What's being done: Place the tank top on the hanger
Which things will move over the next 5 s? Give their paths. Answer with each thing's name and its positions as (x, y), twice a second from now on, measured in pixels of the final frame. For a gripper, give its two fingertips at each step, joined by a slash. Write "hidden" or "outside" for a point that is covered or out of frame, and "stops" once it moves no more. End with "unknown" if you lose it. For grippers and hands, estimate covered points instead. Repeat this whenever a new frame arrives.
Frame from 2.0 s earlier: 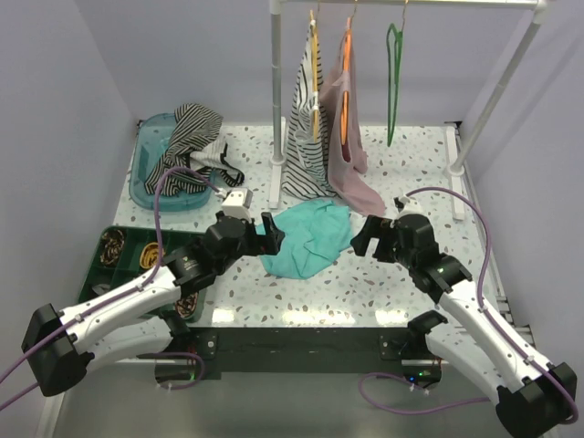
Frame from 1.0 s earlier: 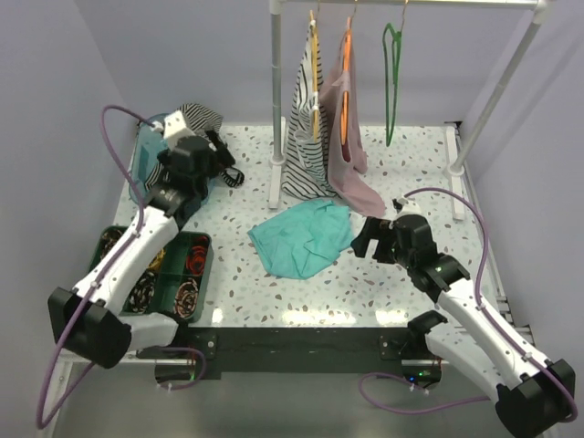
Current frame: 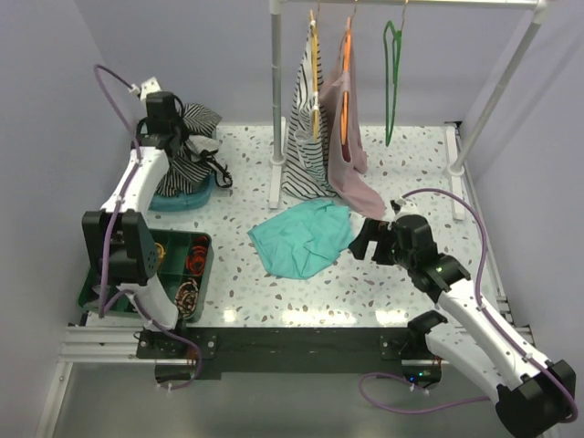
black and white striped tank top: (188, 151) (183, 101) (268, 181) (287, 237) (286, 239) (285, 239) (285, 239) (285, 239) (287, 232) (295, 220) (316, 245)
robot's left gripper: (180, 130)/(180, 130) (163, 45)/(163, 45) (259, 128)/(259, 128) (262, 231)/(278, 234) (247, 260)/(269, 261) (252, 277)/(265, 278) (270, 296)/(284, 299) (276, 281)/(276, 281) (250, 230)/(251, 230) (217, 183)/(217, 183) (270, 223)/(271, 223)
robot's right gripper: (350, 246)/(378, 249) (349, 234)/(377, 236) (353, 227)/(382, 228) (341, 250)/(366, 250) (319, 255)/(338, 251) (294, 261)/(311, 253) (301, 249)/(321, 243) (305, 236)/(324, 232) (325, 219)/(325, 219) (366, 206)/(367, 206) (349, 232)/(369, 228)

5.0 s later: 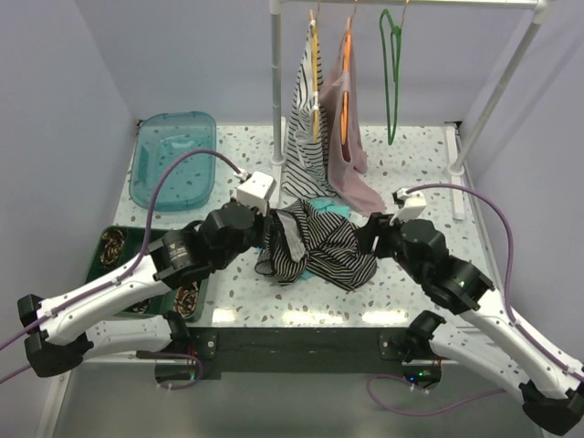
black and white striped tank top: (316, 245) (317, 246) (315, 251) (314, 252) (312, 244) (307, 200) (286, 204) (308, 244) stops
robot's left gripper: (270, 217)/(271, 217) (282, 277)/(282, 277) (273, 306)/(273, 306) (272, 310)/(272, 310) (259, 257)/(259, 257) (221, 133)/(221, 133) (276, 142)/(276, 142) (278, 252)/(279, 253) (279, 233)/(285, 236) (281, 223)/(286, 227) (278, 220)/(283, 224)
robot's right gripper: (354, 231)/(373, 229) (312, 249)/(329, 242) (282, 228)/(300, 220) (280, 220)/(298, 210) (307, 200)/(307, 200) (366, 132)/(366, 132) (337, 173)/(338, 172) (331, 207)/(348, 201) (336, 197)/(361, 188) (382, 95)/(414, 94) (406, 83)/(434, 82)

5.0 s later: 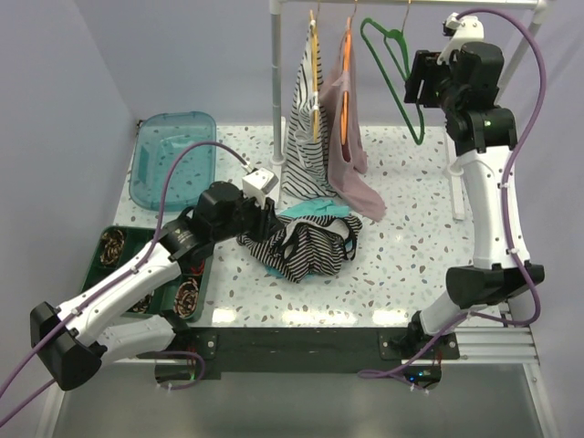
black and white striped tank top: (305, 245) (305, 245) (305, 245) (305, 245) (305, 245) (305, 245) (305, 245) (305, 245) (305, 245) (305, 245) (296, 237)
green hanger: (396, 73) (395, 70) (396, 69) (403, 64) (408, 99) (362, 195) (368, 204) (381, 212) (379, 229) (379, 236) (357, 242)
robot's left gripper: (278, 220)/(283, 224) (275, 222)/(281, 226) (275, 222)/(280, 226) (274, 223)/(280, 227) (272, 229)/(282, 234) (265, 257)/(279, 260) (267, 254)/(275, 249) (265, 258)/(271, 252) (266, 255)/(272, 248) (268, 231)/(268, 231) (261, 175)/(261, 175)
robot's right gripper: (407, 83)/(434, 82) (394, 86)/(408, 85) (405, 84)/(406, 84) (410, 76)/(411, 76) (416, 112)/(417, 113) (367, 217)/(368, 217) (378, 234)/(379, 234) (389, 244)/(390, 244) (391, 256)/(392, 256) (394, 261)/(395, 260) (373, 267)/(374, 267)

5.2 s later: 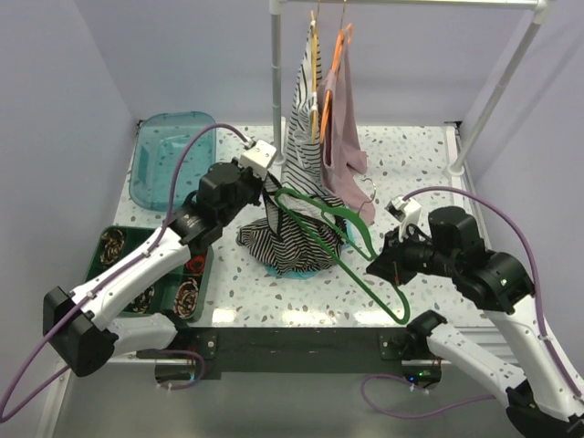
black and white striped tank top: (291, 233) (290, 228) (289, 227) (287, 225) (285, 223) (284, 221) (286, 220) (286, 220) (285, 218) (283, 219) (280, 225)
green hanger: (346, 245) (333, 236) (328, 224) (324, 218) (319, 217) (316, 214) (316, 211) (316, 210) (317, 207) (310, 207) (292, 213)
robot's left gripper: (264, 173)/(264, 173) (278, 167)/(278, 167) (272, 174)/(272, 174) (249, 173)/(249, 173) (248, 163)/(248, 163) (249, 176)/(268, 188) (218, 179)/(242, 185) (230, 179)/(250, 182) (242, 174)/(242, 174) (245, 171)/(245, 171) (251, 171)/(251, 171)
robot's right gripper: (367, 268)/(368, 267) (349, 262)/(349, 262) (352, 242)/(353, 241) (350, 230)/(350, 230) (337, 240)/(337, 239) (334, 232)/(335, 231) (336, 228)/(337, 227) (336, 228)/(337, 227) (337, 224)/(338, 224) (339, 221)/(340, 220) (316, 229)/(317, 228)

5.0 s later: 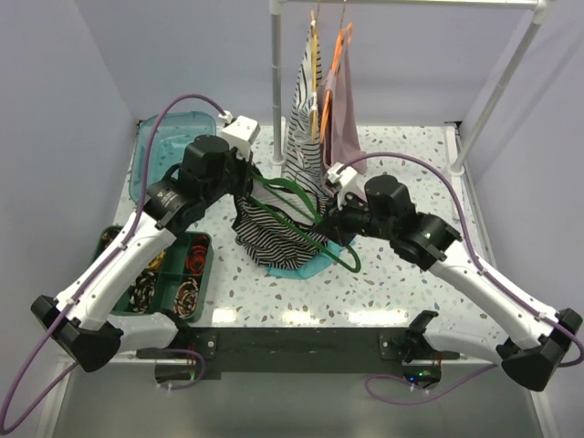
green hanger: (292, 214) (279, 213) (277, 214) (277, 215) (275, 221) (268, 232) (265, 234) (263, 232) (261, 230) (259, 229) (255, 224)
robot's left gripper: (251, 172)/(251, 172) (232, 180)/(247, 186) (248, 181)/(267, 193) (267, 169)/(286, 181) (281, 181)/(281, 181) (272, 198)/(272, 198) (271, 198)/(271, 198) (270, 197)/(270, 197) (267, 195)/(267, 195) stops
robot's right gripper: (314, 228)/(315, 228) (299, 224)/(299, 223) (297, 227)/(298, 226) (297, 228)/(297, 227) (297, 230)/(299, 227) (322, 208)/(337, 203) (303, 213)/(316, 211) (300, 210)/(313, 208) (308, 210)/(310, 210) (306, 213)/(320, 211) (313, 213)/(315, 213)

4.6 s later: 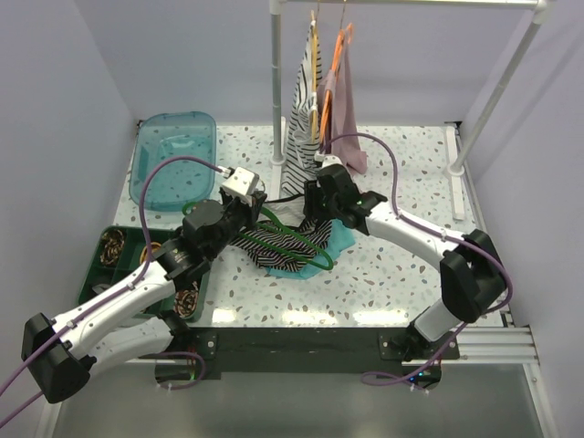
black and white striped tank top: (283, 235) (282, 236) (282, 236) (282, 235) (283, 235) (283, 233) (283, 231) (284, 230) (285, 230) (287, 230) (289, 223)
green hanger: (259, 229) (253, 223) (247, 216) (243, 211) (239, 206) (236, 204) (237, 203) (242, 201) (249, 200) (260, 202) (276, 164)
robot's left gripper: (265, 193)/(265, 193) (260, 189)/(260, 189) (243, 179)/(243, 179) (233, 172)/(233, 172) (232, 169)/(232, 169) (229, 171)/(229, 171) (235, 170)/(235, 170) (236, 167)/(236, 167) (252, 166)/(252, 166) (265, 166)/(265, 166) (274, 119)/(274, 119)
robot's right gripper: (305, 211)/(320, 209) (319, 215)/(319, 215) (330, 218)/(331, 218) (335, 214)/(336, 214) (337, 218)/(337, 218) (334, 201)/(334, 201) (332, 177)/(332, 177) (331, 180)/(331, 180) (323, 173)/(323, 173) (331, 173)/(332, 173) (338, 140)/(361, 132)

